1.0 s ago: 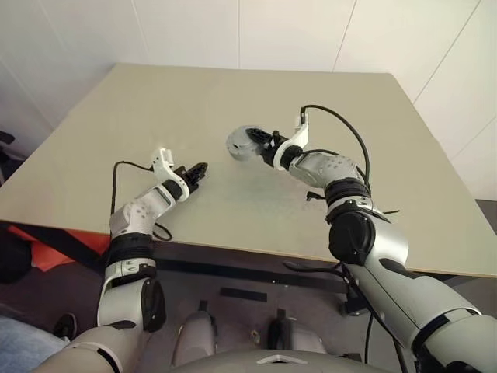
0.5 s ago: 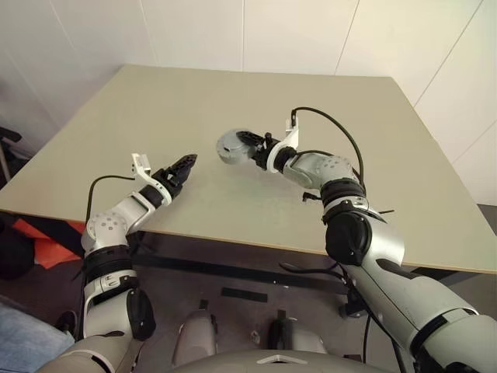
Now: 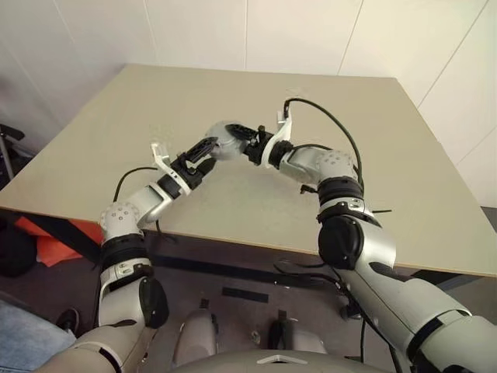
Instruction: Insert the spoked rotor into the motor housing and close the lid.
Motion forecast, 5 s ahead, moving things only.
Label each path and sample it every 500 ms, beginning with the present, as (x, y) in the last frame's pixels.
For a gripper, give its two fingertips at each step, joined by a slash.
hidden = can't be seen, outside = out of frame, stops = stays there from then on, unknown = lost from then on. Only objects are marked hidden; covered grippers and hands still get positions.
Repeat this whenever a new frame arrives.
round grey motor housing: (225, 141) (225, 144) (224, 140) (226, 142) (225, 141) (229, 145) (204, 148) (155, 166) (148, 169) (152, 168) (146, 171)
left gripper: (217, 138)/(216, 159) (210, 134)/(209, 157) (217, 132)/(216, 155) (217, 132)/(215, 154) (216, 131)/(214, 152) (219, 134)/(216, 155) (194, 139)/(193, 159) (145, 158)/(148, 174) (128, 155)/(133, 175) (99, 135)/(103, 160) (152, 129)/(168, 145)
right gripper: (225, 126)/(234, 146) (223, 130)/(232, 149) (223, 125)/(232, 145) (224, 126)/(233, 147) (224, 126)/(233, 146) (221, 125)/(235, 148) (230, 119)/(241, 138) (229, 124)/(241, 141) (228, 126)/(241, 143) (228, 127)/(245, 142) (253, 139)/(246, 151)

